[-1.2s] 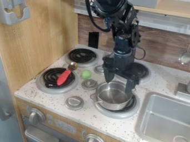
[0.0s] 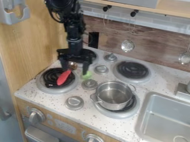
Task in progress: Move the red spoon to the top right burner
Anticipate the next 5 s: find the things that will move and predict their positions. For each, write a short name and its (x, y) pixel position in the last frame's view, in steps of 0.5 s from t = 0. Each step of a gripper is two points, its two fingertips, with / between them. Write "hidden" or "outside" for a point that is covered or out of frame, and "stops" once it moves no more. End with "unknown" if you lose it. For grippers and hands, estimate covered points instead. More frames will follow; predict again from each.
red-handled spoon: (67, 74) (67, 74) (68, 74) (68, 73) (77, 68) (89, 62) (102, 59) (112, 58) (115, 60) (118, 61) (121, 62)
small green ball-shaped toy: (86, 74) (86, 74) (86, 74) (86, 74) (88, 74) (91, 74) (98, 76) stops
black robot gripper: (65, 71)/(85, 74) (56, 76)/(75, 79) (57, 79)/(73, 81) (60, 79)/(72, 81) (70, 75)/(80, 77) (83, 70)/(90, 71) (96, 66)/(104, 68) (105, 66)/(112, 68) (106, 70)/(116, 73) (108, 74)/(120, 77) (109, 79)/(124, 82)

